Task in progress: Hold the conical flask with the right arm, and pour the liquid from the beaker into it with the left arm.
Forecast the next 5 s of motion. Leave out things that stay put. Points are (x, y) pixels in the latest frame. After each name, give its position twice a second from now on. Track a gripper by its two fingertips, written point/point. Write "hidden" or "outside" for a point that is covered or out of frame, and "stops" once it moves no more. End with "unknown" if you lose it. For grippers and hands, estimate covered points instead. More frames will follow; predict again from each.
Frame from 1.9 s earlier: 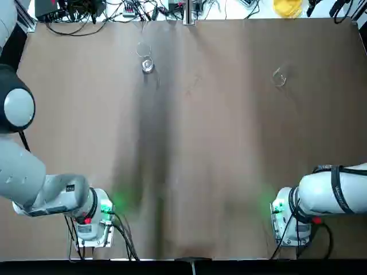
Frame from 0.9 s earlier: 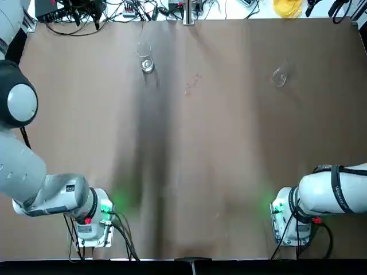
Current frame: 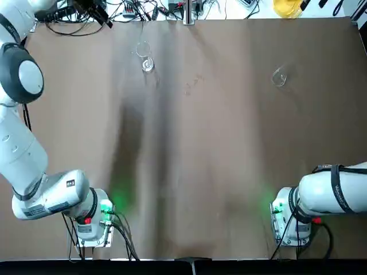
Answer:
left gripper: (111, 27)/(103, 16) (116, 36)/(110, 25) (120, 45)/(117, 34) (124, 52)/(123, 41) (129, 54)/(129, 42) (135, 56)/(134, 43) (139, 58)/(139, 44) (141, 61)/(141, 47) (143, 62)/(143, 48) stops
right gripper: (321, 7)/(302, 10) (315, 18)/(304, 15) (310, 29)/(306, 21) (305, 40)/(307, 28) (301, 53)/(301, 40) (297, 66)/(295, 51) (293, 74)/(290, 58) (290, 75)/(287, 59) (287, 76)/(284, 61) (285, 74)/(283, 63) (284, 71)/(283, 63)

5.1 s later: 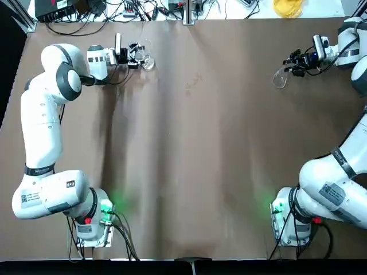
clear glass beaker: (146, 54) (147, 54) (147, 54) (147, 54) (142, 43) (146, 32) (156, 31) (159, 34) (159, 33) (164, 35) (169, 36)
clear glass conical flask: (282, 76) (281, 75) (271, 70) (253, 61) (231, 57) (210, 66) (190, 71) (186, 69) stops
left gripper: (144, 62)/(144, 48) (147, 62)/(147, 48) (147, 62)/(147, 48) (146, 61)/(146, 48) (143, 50)/(143, 35) (147, 39)/(147, 23) (155, 38)/(155, 23) (158, 40)/(158, 25) (157, 41)/(159, 25) (160, 44)/(163, 27) (166, 44)/(168, 27)
right gripper: (284, 70)/(283, 63) (283, 69)/(281, 62) (273, 62)/(271, 56) (254, 54)/(253, 47) (230, 48)/(229, 41) (206, 57)/(207, 50) (185, 61)/(187, 55) (180, 59)/(182, 52) stops

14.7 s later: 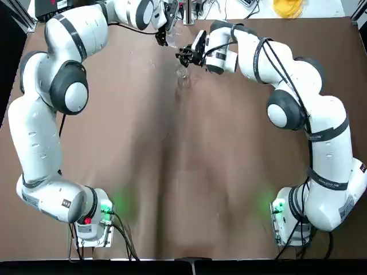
clear glass beaker: (173, 37) (173, 37) (174, 33) (175, 29) (173, 19) (167, 21) (161, 30) (157, 46) (153, 60) stops
clear glass conical flask: (182, 66) (182, 66) (183, 66) (183, 66) (190, 60) (204, 51) (208, 52) (211, 52) (214, 51) (219, 51) (232, 49)
left gripper: (167, 46)/(174, 26) (167, 45)/(174, 25) (169, 42)/(174, 22) (170, 39)/(174, 18) (170, 30)/(169, 9) (166, 31)/(163, 12) (159, 39)/(158, 23) (155, 52)/(155, 36) (152, 64)/(152, 48) (151, 69)/(151, 53) (148, 69)/(148, 53)
right gripper: (176, 55)/(179, 49) (176, 55)/(179, 49) (176, 55)/(179, 49) (176, 55)/(180, 49) (185, 49)/(189, 43) (199, 40)/(203, 34) (203, 41)/(207, 36) (207, 42)/(210, 36) (211, 43)/(214, 37) (218, 44)/(220, 37) (233, 44)/(235, 36)

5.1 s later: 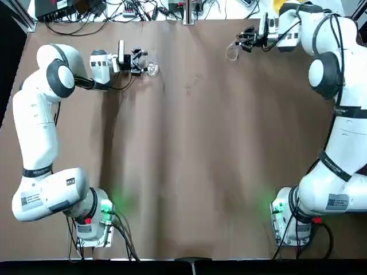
clear glass conical flask: (234, 49) (253, 53) (269, 58) (281, 63) (284, 66) stops
left gripper: (147, 69)/(147, 53) (143, 64)/(143, 48) (128, 50)/(128, 37) (113, 37)/(111, 26) (103, 30)/(94, 23) (99, 28)/(84, 25) (96, 25)/(80, 23) (94, 23)/(75, 21) (93, 22)/(72, 20) (91, 19)/(69, 17) (83, 15)/(61, 11)
right gripper: (236, 44)/(237, 36) (255, 46)/(255, 39) (271, 51)/(271, 44) (283, 56)/(283, 49) (286, 60)/(285, 51) (289, 57)/(287, 46) (295, 47)/(293, 35) (301, 36)/(299, 25) (309, 17)/(299, 14) (319, 2)/(301, 5) (320, 5)/(303, 4)

